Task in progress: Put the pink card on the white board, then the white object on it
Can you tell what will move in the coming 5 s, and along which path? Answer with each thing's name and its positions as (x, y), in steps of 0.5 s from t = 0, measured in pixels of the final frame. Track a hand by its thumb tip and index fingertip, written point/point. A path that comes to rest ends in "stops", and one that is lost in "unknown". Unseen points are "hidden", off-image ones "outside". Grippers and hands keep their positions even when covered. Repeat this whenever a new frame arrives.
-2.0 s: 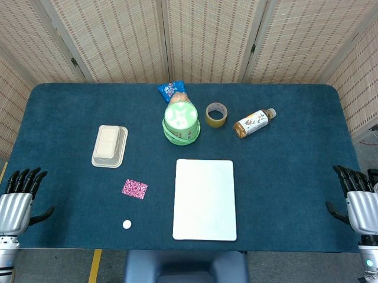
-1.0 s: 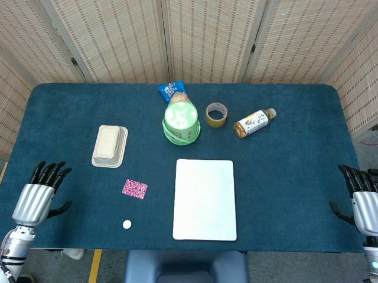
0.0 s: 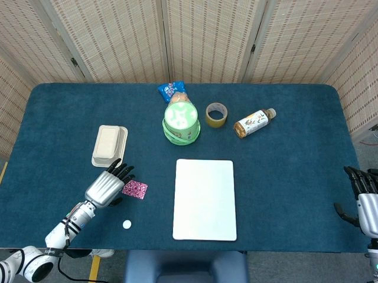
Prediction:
pink patterned card: (135, 189) (135, 189) (135, 189) (137, 190) (140, 191) (161, 196) (181, 203) (190, 207) stops
left robot hand: (122, 199)/(134, 176) (126, 198)/(137, 176) (129, 198)/(139, 178) (131, 198)/(142, 179) (135, 199)/(145, 179) (154, 203)/(169, 184) (174, 208)/(189, 192) (181, 210)/(197, 194) (171, 210)/(188, 193) (140, 211)/(153, 194) (122, 221)/(133, 204)
right robot hand: (335, 204)/(344, 167) (336, 204)/(346, 168) (337, 204)/(346, 168) (338, 204)/(348, 168) (338, 205)/(348, 169) (340, 205)/(351, 170) (344, 207)/(356, 171) (346, 207)/(359, 172) (345, 206)/(358, 171) (339, 204)/(350, 168) (336, 204)/(346, 168)

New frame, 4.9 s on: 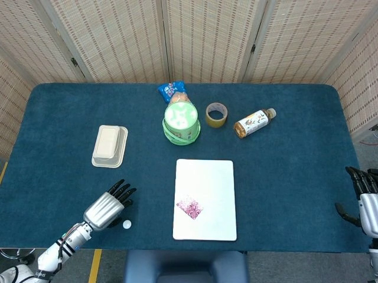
small white disc: (127, 224) (127, 224) (127, 224) (127, 224) (127, 225) (135, 223) (161, 216) (183, 209) (190, 206) stops
left robot hand: (122, 219)/(132, 202) (124, 225)/(134, 209) (125, 229)/(134, 214) (125, 229)/(133, 215) (126, 229)/(134, 215) (132, 227)/(141, 213) (158, 219)/(169, 206) (179, 212)/(191, 200) (187, 209)/(200, 197) (179, 206)/(198, 186) (141, 184)/(151, 157)
right robot hand: (336, 203)/(346, 167) (336, 204)/(345, 168) (336, 205)/(345, 169) (336, 205)/(346, 169) (337, 205)/(346, 169) (337, 205)/(347, 169) (339, 205)/(350, 169) (341, 205)/(352, 169) (342, 205)/(354, 169) (343, 205)/(355, 169) (340, 203)/(351, 167)

